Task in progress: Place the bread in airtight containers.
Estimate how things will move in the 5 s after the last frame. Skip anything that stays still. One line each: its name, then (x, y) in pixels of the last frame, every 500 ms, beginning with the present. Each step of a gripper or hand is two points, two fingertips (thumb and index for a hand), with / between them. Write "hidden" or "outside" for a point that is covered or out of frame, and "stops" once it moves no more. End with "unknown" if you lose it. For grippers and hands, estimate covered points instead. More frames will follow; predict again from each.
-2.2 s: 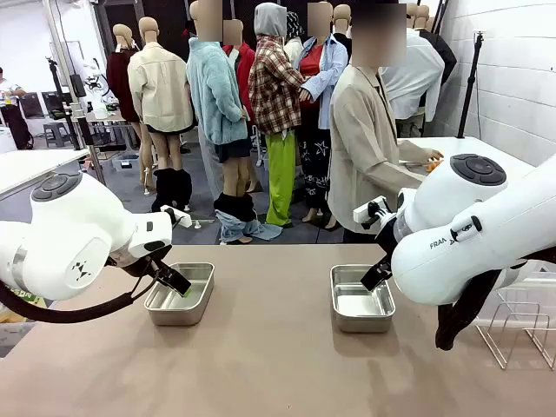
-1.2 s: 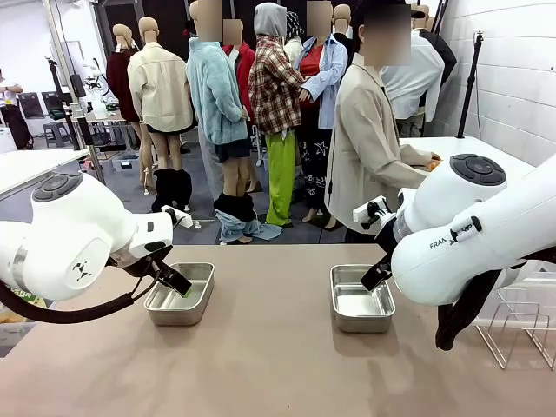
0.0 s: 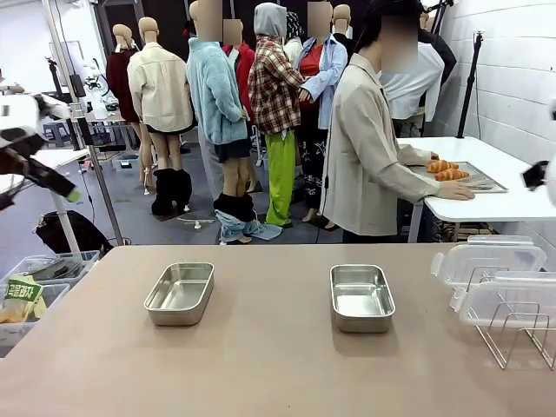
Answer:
golden croissant: (451, 175) (447, 175) (431, 171) (425, 161) (419, 159) (391, 169) (350, 182) (320, 191) (295, 200) (286, 207) (277, 213)
golden croissant: (441, 166) (438, 166) (424, 163) (420, 154) (425, 153) (409, 163) (377, 176) (354, 189) (334, 200) (328, 206) (322, 212)
perforated metal tray: (453, 177) (450, 177) (434, 176) (428, 166) (423, 163) (398, 173) (361, 186) (330, 196) (304, 205) (297, 212) (290, 218)
metal tongs: (469, 183) (465, 183) (447, 181) (439, 170) (422, 168) (377, 176) (322, 185) (286, 191) (254, 198) (245, 205) (236, 213)
hand on the left: (465, 187)/(474, 195) (462, 187)/(472, 196) (443, 185)/(450, 194) (430, 174)/(431, 182) (411, 171)/(406, 179) (366, 178)/(359, 186) (310, 187)/(304, 194) (277, 189)/(270, 195) (248, 192)/(241, 198) (236, 201)/(230, 206) (225, 209)/(219, 215)
hand on the right: (431, 160)/(439, 157) (423, 162)/(430, 159) (408, 159)/(415, 157) (406, 150)/(414, 148) (418, 146)/(427, 145) (412, 156)/(420, 156) (391, 172)/(399, 174) (377, 187)/(385, 190) (365, 200)/(373, 204) (361, 203)/(369, 207) (357, 206)/(365, 210)
robot's left gripper: (74, 198)/(42, 181) (49, 190)/(13, 178) stops
robot's right gripper: outside/(538, 188) outside outside stops

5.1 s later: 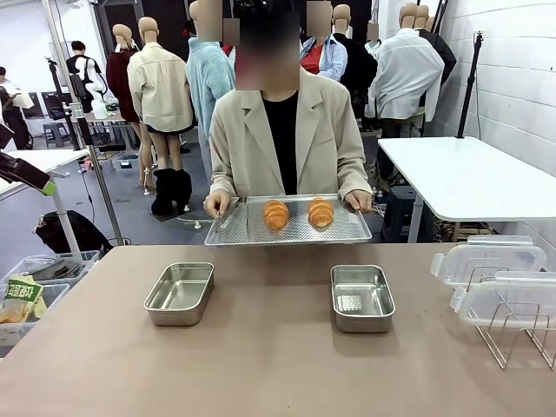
golden croissant: (275, 215) (278, 213) (291, 210) (302, 209) (304, 208) (303, 208) (302, 208) (301, 208) (300, 206) stops
golden croissant: (321, 213) (322, 212) (335, 209) (345, 208) (346, 208) (345, 208) (345, 208) (344, 207) (342, 206) (340, 205) (338, 204)
perforated metal tray: (288, 220) (291, 219) (305, 215) (316, 214) (317, 214) (316, 213) (315, 213) (314, 212) (312, 211) stops
metal tongs: (235, 215) (238, 213) (253, 209) (265, 206) (266, 206) (266, 206) (265, 205) (263, 205) (261, 204) stops
hand on the left: (222, 211)/(216, 216) (226, 209)/(219, 215) (239, 206)/(232, 212) (250, 204)/(242, 211) (251, 203)/(244, 210) (251, 203)/(243, 210) (250, 203)/(242, 209) (249, 202)/(242, 208) (249, 201)/(241, 207) stops
hand on the right: (356, 207)/(364, 211) (354, 206)/(363, 210) (364, 204)/(374, 208) (376, 204)/(385, 208) (379, 205)/(387, 209) (378, 205)/(387, 209) (377, 204)/(386, 208) (374, 202)/(383, 207) (370, 200)/(381, 205) (369, 198)/(378, 204) (367, 197)/(377, 202)
robot's left gripper: (52, 191)/(16, 178) (52, 191)/(16, 178) (86, 195)/(53, 182) (142, 210)/(110, 199) (147, 229)/(113, 223) (152, 241)/(120, 236) (161, 277)/(132, 273) (169, 289)/(140, 285) (173, 302)/(147, 297) (170, 300)/(155, 297) (167, 296)/(166, 295)
robot's right gripper: outside outside outside/(525, 168) (466, 163)/(421, 169) (412, 214)/(369, 219) (410, 226)/(369, 231) (400, 268)/(361, 274) (412, 289)/(373, 291) (402, 300)/(367, 299) (391, 300)/(377, 299) (385, 300)/(383, 300)

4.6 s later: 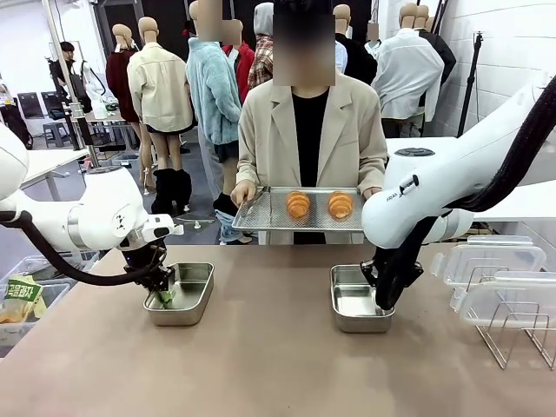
stainless steel container: (180, 294) (177, 297) (175, 299) (175, 299) (183, 281) (183, 246) (183, 241) stops
stainless steel container: (361, 299) (361, 299) (361, 299) (361, 299) (360, 288) (358, 252) stops
golden croissant: (297, 205) (295, 204) (293, 203) (290, 202) (288, 204) (288, 206) (288, 209) (291, 209) (320, 206) (341, 224) (346, 244)
perforated metal tray: (310, 209) (307, 209) (304, 208) (302, 207) (300, 208) (300, 210) (301, 214) (301, 215) (304, 216) stops
metal tongs: (259, 202) (257, 202) (254, 201) (251, 201) (249, 202) (250, 202) (272, 192) (281, 190) (306, 192) (328, 201) (324, 197)
hand on the left: (248, 199)/(239, 205) (248, 197)/(238, 203) (247, 195)/(236, 201) (244, 191)/(231, 196) (260, 187)/(241, 192) (266, 193)/(245, 196) (277, 181)/(259, 188) (281, 178)/(266, 187) (301, 179)/(289, 192) (323, 186)/(310, 199) (320, 184)/(307, 197)
robot's left gripper: (170, 300)/(158, 297) (167, 294)/(166, 294) (167, 295)/(166, 295) (167, 295)/(166, 295) (174, 282)/(173, 282) (169, 240)/(168, 240) stops
robot's right gripper: (390, 300)/(379, 300) (385, 300)/(383, 300) (384, 300)/(383, 300) (384, 300)/(383, 300) (384, 293)/(382, 293) (382, 250)/(380, 250) stops

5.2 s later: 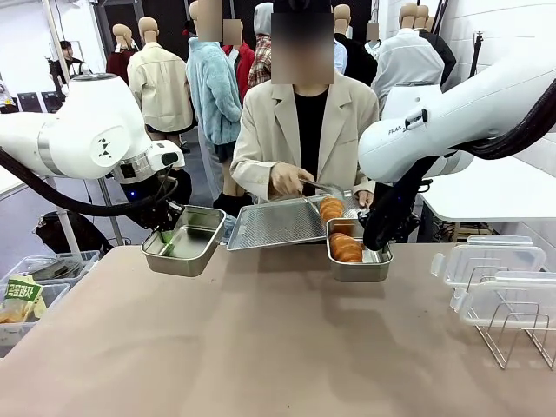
stainless steel container: (359, 250) (359, 250) (359, 250) (359, 250) (358, 253) (356, 273) (357, 288) stops
golden croissant: (346, 249) (346, 249) (346, 249) (346, 249) (345, 252) (344, 272) (344, 287) stops
golden croissant: (331, 209) (322, 211) (314, 213) (315, 214) (330, 213) (341, 211) (338, 209) (330, 207) (328, 206) (301, 191) (237, 186)
perforated metal tray: (303, 220) (294, 222) (284, 223) (286, 223) (300, 220) (312, 218) (310, 215) (303, 214) stops
metal tongs: (317, 191) (291, 193) (265, 195) (260, 195) (275, 194) (289, 193) (297, 189) (304, 187) (310, 191) (287, 181) (234, 176)
hand on the left: (313, 179)/(301, 193) (290, 184)/(277, 197) (267, 188)/(254, 202) (264, 189)/(251, 202) (280, 187)/(265, 198) (295, 185)/(279, 195) (298, 182)/(285, 192) (301, 178)/(292, 191) (306, 178)/(299, 192) (285, 171)/(277, 184) (242, 170)/(226, 175)
hand on the right: (362, 204)/(369, 207) (354, 207)/(361, 210) (345, 209)/(353, 213) (347, 211)/(355, 214) (362, 210)/(370, 213) (375, 208)/(383, 212) (372, 207)/(380, 211) (362, 206)/(371, 209) stops
robot's right gripper: (382, 252)/(381, 252) (382, 252)/(381, 252) (382, 252)/(381, 252) (382, 252)/(381, 252) (382, 252)/(381, 252) (377, 280)/(375, 280) (380, 287)/(375, 287) (394, 275)/(369, 274) (409, 250)/(370, 249) (415, 240)/(375, 240) (414, 243)/(374, 243)

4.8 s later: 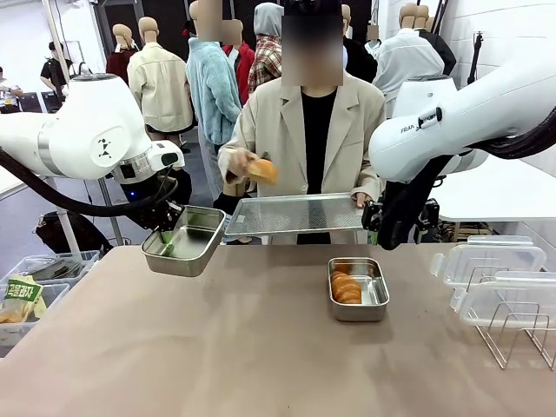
stainless steel container: (183, 242) (183, 242) (183, 242) (183, 242) (183, 242) (183, 243) (177, 253) (166, 277) (166, 294) stops
golden croissant: (262, 171) (200, 209) (187, 243) (185, 243) (183, 243) (183, 245) (177, 255) (167, 280) (167, 296) stops
perforated metal tray: (301, 215) (305, 215) (304, 215) (293, 217) (284, 220) (282, 222) (287, 219) (303, 213) (311, 210) (309, 210) (304, 211)
metal tongs: (253, 165) (205, 192) (215, 181) (266, 188) (290, 198) (283, 198) (288, 197) (307, 204) (312, 204) (307, 204) (302, 205)
hand on the left: (257, 159)/(243, 170) (220, 186)/(200, 182) (226, 179)/(202, 177) (264, 184)/(252, 190) (280, 191)/(273, 202) (273, 193)/(265, 204) (277, 191)/(269, 202) (291, 193)/(285, 202) (289, 193)/(281, 202) (247, 197)/(239, 205) (247, 203)/(236, 208)
hand on the right: (360, 206)/(368, 208) (361, 204)/(370, 207) (361, 204)/(369, 207) (351, 207)/(359, 211) (341, 210)/(350, 214) (338, 211)/(346, 215) (343, 209)/(352, 213) (360, 205)/(369, 208) (366, 203)/(375, 207) (364, 203)/(373, 206) (358, 204)/(367, 207)
robot's left gripper: (171, 241)/(170, 241) (171, 241)/(170, 241) (171, 241)/(170, 241) (171, 241)/(170, 241) (171, 241)/(170, 241) (171, 242)/(170, 242) (164, 253)/(163, 253) (153, 280)/(152, 280) (155, 295)/(151, 295) (161, 282)/(141, 283) (125, 238)/(88, 237)

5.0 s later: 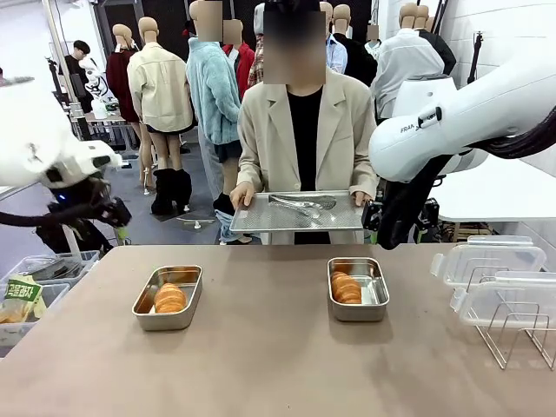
perforated metal tray: (304, 211) (294, 217) (310, 216) (348, 189) hidden (450, 166) (456, 171) (460, 176) stops
metal tongs: (302, 205) (292, 210) (311, 209) (343, 183) hidden hidden hidden hidden hidden (444, 180) (444, 180)
hand on the left: (247, 203)/(236, 208) (237, 212)/(226, 215) (259, 217)/(249, 220) (312, 196)/(305, 203) (361, 182)/(358, 189) (423, 175)/(421, 182) (463, 179)/(456, 187) (471, 184)/(463, 193) (440, 190)/(435, 199) (371, 208)/(368, 217) (319, 226)/(315, 233)
hand on the right: (358, 204)/(367, 207) (346, 206)/(356, 208) (355, 199)/(364, 201) (372, 171)/(381, 173) outside outside outside outside outside outside outside
robot's left gripper: (125, 238)/(88, 237) (60, 225)/(20, 228) (46, 236)/(7, 241) (43, 232)/(3, 238) stops

